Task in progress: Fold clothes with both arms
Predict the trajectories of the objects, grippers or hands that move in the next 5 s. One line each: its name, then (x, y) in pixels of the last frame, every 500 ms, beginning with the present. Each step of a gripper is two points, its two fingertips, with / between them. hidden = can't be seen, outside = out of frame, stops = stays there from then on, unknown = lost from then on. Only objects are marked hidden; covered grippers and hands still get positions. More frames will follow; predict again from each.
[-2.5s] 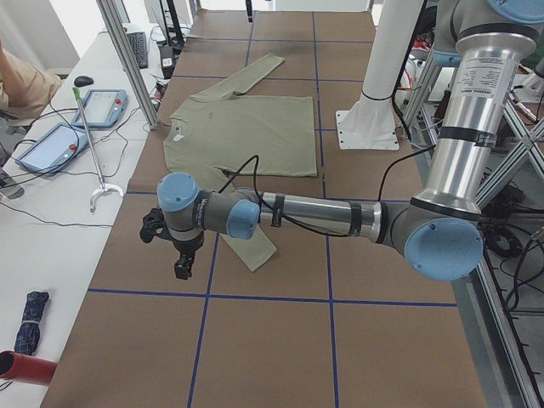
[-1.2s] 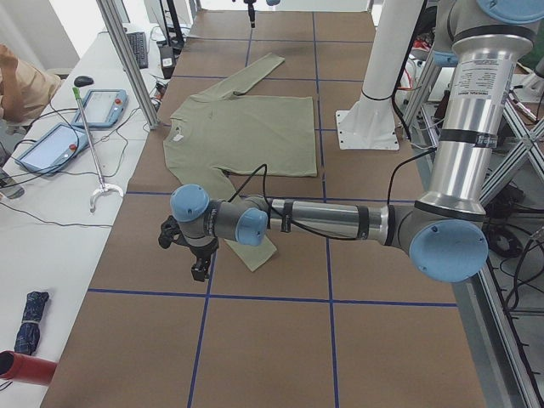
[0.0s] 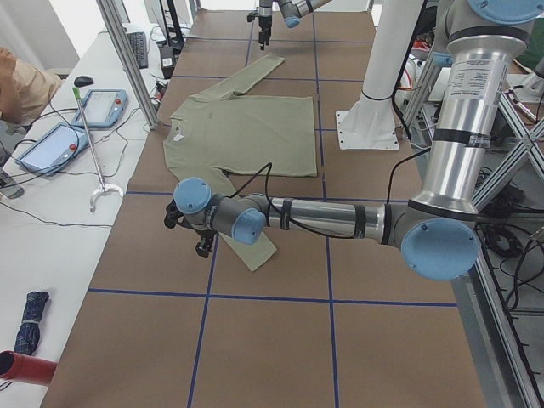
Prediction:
robot's left gripper: (209, 250)/(219, 224) (210, 250)/(219, 224) (210, 251)/(219, 224) (210, 251)/(219, 225) (210, 250)/(219, 224) (209, 247)/(218, 221) (207, 242)/(217, 216) (207, 237)/(217, 211) stops
robot's right gripper: (263, 51)/(267, 47) (264, 55)/(269, 51) (266, 56)/(270, 53) (269, 56)/(269, 56) (269, 54)/(269, 54) (253, 57)/(253, 57) (229, 68)/(229, 68) (205, 89)/(205, 89) (213, 129)/(213, 129) (218, 143)/(218, 143) (211, 144)/(218, 143)

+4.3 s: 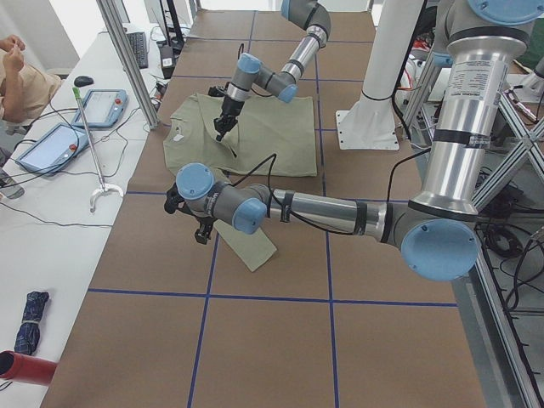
robot's left gripper: (208, 237)/(218, 211) (208, 238)/(218, 212) (219, 239)/(228, 214) (233, 258)/(237, 233) (246, 270)/(248, 246) (249, 273)/(251, 251) (249, 274)/(251, 255) (250, 273)/(252, 257) (252, 273)/(253, 260) (254, 275)/(255, 262) (253, 263)/(254, 263)
robot's right gripper: (218, 141)/(218, 141) (214, 144)/(217, 144) (206, 138)/(218, 137) (208, 113)/(220, 112) (212, 95)/(223, 94) (215, 92)/(225, 90) stops

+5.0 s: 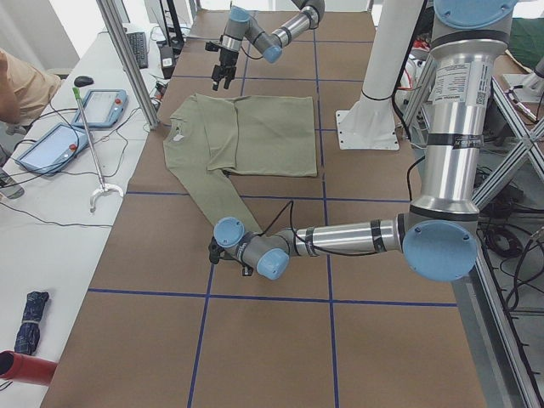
olive green long-sleeve shirt: (234, 150) (235, 145) (235, 141) (236, 137) stops
robot's left gripper: (254, 264)/(254, 264) (251, 228)/(251, 227) (235, 158)/(235, 158) (222, 90)/(222, 89) (221, 71)/(221, 70) (226, 75)/(225, 74) (235, 75)/(232, 60) (250, 92)/(248, 77) (259, 117)/(259, 101) (267, 130)/(266, 114) (267, 133)/(266, 117)
robot's right gripper: (215, 91)/(225, 90) (215, 83)/(225, 82) (220, 64)/(228, 62) (230, 42)/(236, 41) (234, 34)/(240, 33) (233, 34)/(239, 32) (234, 35)/(240, 34) (249, 60)/(256, 58) (286, 85)/(294, 80) (308, 95)/(316, 89) (310, 98)/(317, 92)

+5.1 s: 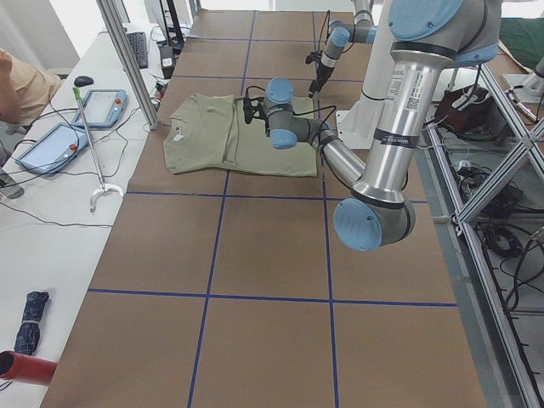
robot's left gripper: (267, 133)/(266, 117) (267, 133)/(266, 117) (267, 133)/(266, 117) (267, 132)/(266, 116) (274, 141)/(270, 125) (297, 166)/(291, 152) (308, 176)/(302, 164) (310, 178)/(304, 166) (313, 177)/(307, 166) (315, 177)/(311, 169) (316, 171)/(315, 171)

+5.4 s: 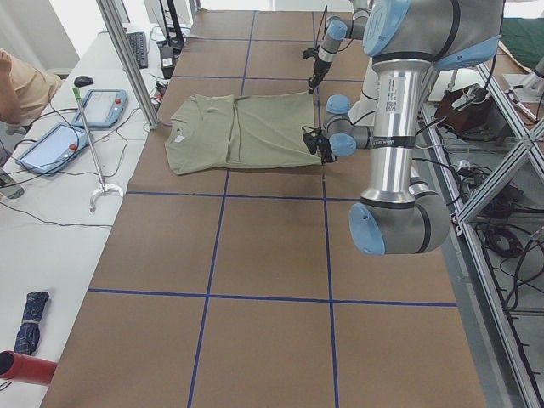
olive green long-sleeve shirt: (241, 133) (242, 132) (242, 131) (242, 131) (232, 132) (224, 133) (220, 133) stops
robot's left gripper: (323, 163)/(322, 163) (327, 149)/(327, 148) (328, 141)/(327, 141) (308, 128)/(308, 127) (259, 132)/(259, 131) (220, 142)/(220, 141) (196, 158)/(196, 157) (186, 163)/(186, 162) (186, 163)/(186, 162) (188, 166)/(187, 159) (187, 166)/(187, 157)
robot's right gripper: (310, 94)/(310, 94) (317, 85)/(318, 85) (320, 80)/(320, 80) (302, 77)/(302, 77) (261, 80)/(262, 80) (227, 78)/(228, 78) (212, 83)/(213, 83) (210, 88)/(211, 88) (211, 90)/(211, 89) (207, 90)/(212, 87) (220, 86)/(229, 82)

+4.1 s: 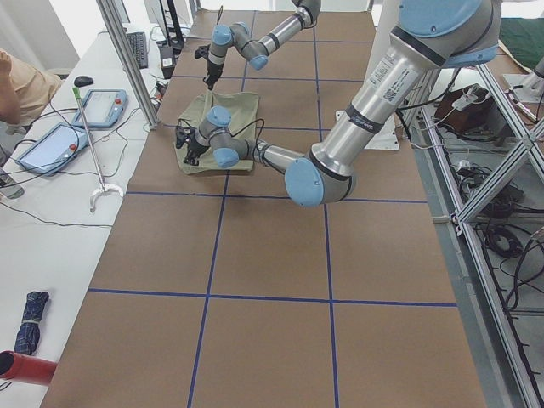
robot's left gripper: (186, 162)/(186, 162) (188, 166)/(188, 158) (187, 167)/(187, 158) (187, 169)/(187, 160) (187, 167)/(187, 157) (187, 162)/(187, 153) (188, 159)/(188, 149) (189, 152)/(189, 143) (191, 155)/(191, 145) stops
robot's right gripper: (210, 90)/(211, 89) (207, 89)/(214, 85) (227, 87)/(236, 83) (245, 95)/(254, 91) (251, 98)/(259, 93) (256, 97)/(259, 96) (262, 92)/(262, 92) (266, 89)/(266, 89) (260, 93)/(263, 92) (253, 98)/(262, 93) (252, 100)/(261, 94)

